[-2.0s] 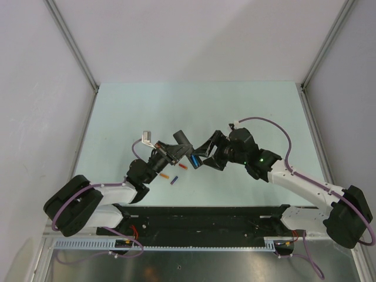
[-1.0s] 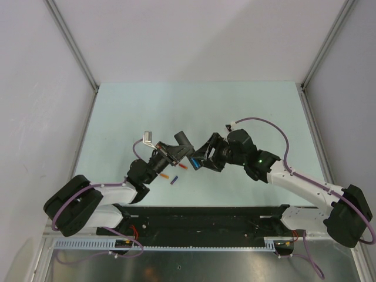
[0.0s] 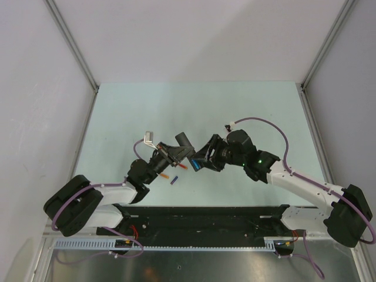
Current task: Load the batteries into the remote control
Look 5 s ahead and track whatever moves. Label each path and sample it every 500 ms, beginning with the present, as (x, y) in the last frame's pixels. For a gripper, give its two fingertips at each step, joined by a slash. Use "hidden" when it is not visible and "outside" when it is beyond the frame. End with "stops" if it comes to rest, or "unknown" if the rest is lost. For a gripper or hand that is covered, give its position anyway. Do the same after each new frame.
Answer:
black remote control: (189, 152) (189, 152) (189, 152) (188, 149) (188, 148) (194, 152) (195, 154) (194, 154) (192, 154) (171, 155) (165, 162)
blue battery: (195, 164) (195, 164) (197, 165) (196, 163) (194, 157) (197, 165) (196, 168) (195, 168) (194, 169) (175, 167) (170, 174)
robot's left gripper: (192, 146)/(192, 146) (192, 146)/(192, 146) (193, 145)/(193, 145) (192, 144)/(192, 143) (191, 141)/(191, 140) (199, 147)/(199, 147) (199, 149)/(199, 148) (198, 149)/(198, 149) (198, 149)/(197, 148) (175, 149)/(174, 149) (169, 156)/(169, 156)
robot's right gripper: (192, 158)/(199, 164) (192, 158)/(199, 164) (192, 159)/(199, 164) (192, 159)/(200, 166) (194, 162)/(205, 168) (194, 165)/(203, 168) (198, 162)/(205, 164) (196, 166)/(201, 167) (193, 165)/(201, 167) (201, 164)/(212, 164) (194, 170)/(206, 166)

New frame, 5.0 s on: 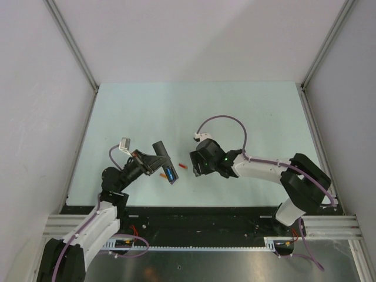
robot's right gripper: (194, 171)/(206, 166) (183, 162)/(193, 156) (181, 168)/(189, 162) (184, 166)/(186, 165) (200, 164)/(200, 164) (207, 164)/(207, 164) (208, 164)/(210, 163) (210, 162)/(210, 162) (206, 154)/(206, 154) (205, 154)/(206, 152) (205, 155)/(208, 147)

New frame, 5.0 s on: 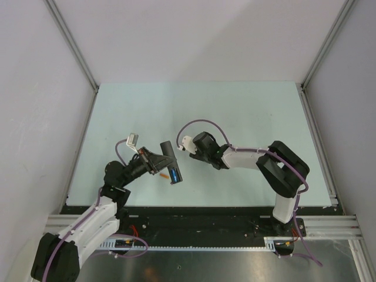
robot's right gripper: (205, 155)/(207, 148) (213, 134)/(220, 132) (202, 138)/(218, 142) (203, 140)/(219, 144) (206, 141)/(220, 144) (207, 140)/(218, 143) (207, 140)/(216, 142) (207, 141)/(215, 141) (204, 147)/(209, 141) (202, 162)/(205, 155) (202, 165)/(205, 158)

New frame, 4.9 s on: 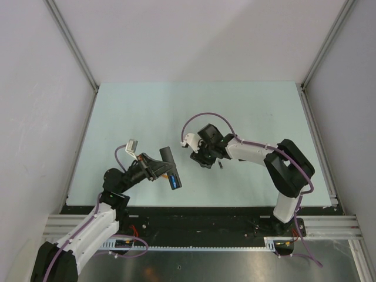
black remote control: (170, 168) (170, 168) (170, 168) (169, 167) (169, 167) (170, 167) (170, 168) (173, 164) (185, 156) (187, 154) (187, 154)
blue battery: (173, 182) (173, 182) (173, 181) (173, 180) (173, 180) (173, 180) (173, 181) (176, 176) (188, 168) (191, 166) (191, 165)
red-orange battery: hidden hidden (204, 163) (204, 163) hidden hidden hidden hidden (207, 170) (204, 168) (199, 166)
robot's left gripper: (175, 163)/(175, 163) (175, 163)/(175, 163) (175, 163)/(175, 163) (174, 162)/(174, 162) (174, 162)/(174, 162) (174, 163)/(174, 163) (174, 163)/(174, 163) (176, 160)/(176, 160) (188, 151)/(188, 150) (193, 149)/(193, 149) (193, 150)/(193, 149)
robot's right gripper: (202, 165)/(205, 158) (202, 167)/(206, 157) (197, 148)/(206, 141) (204, 158)/(208, 159) (204, 163)/(210, 166) (202, 163)/(207, 165) (205, 165)/(205, 165) (213, 157)/(213, 157) (213, 173)/(213, 173) (204, 174)/(204, 174) (199, 169)/(199, 169)

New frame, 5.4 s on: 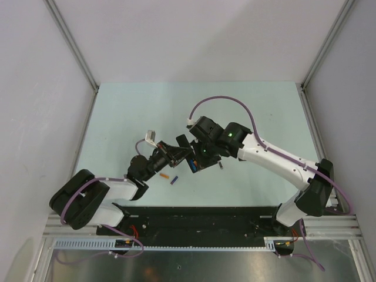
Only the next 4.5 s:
robot's right gripper: (200, 168)/(200, 168) (199, 168)/(199, 168) (199, 166)/(199, 166) (198, 167)/(200, 166) (197, 167)/(203, 165) (197, 166)/(204, 163) (196, 164)/(204, 161) (205, 165)/(220, 158) (201, 171)/(211, 161) (199, 171)/(206, 161)

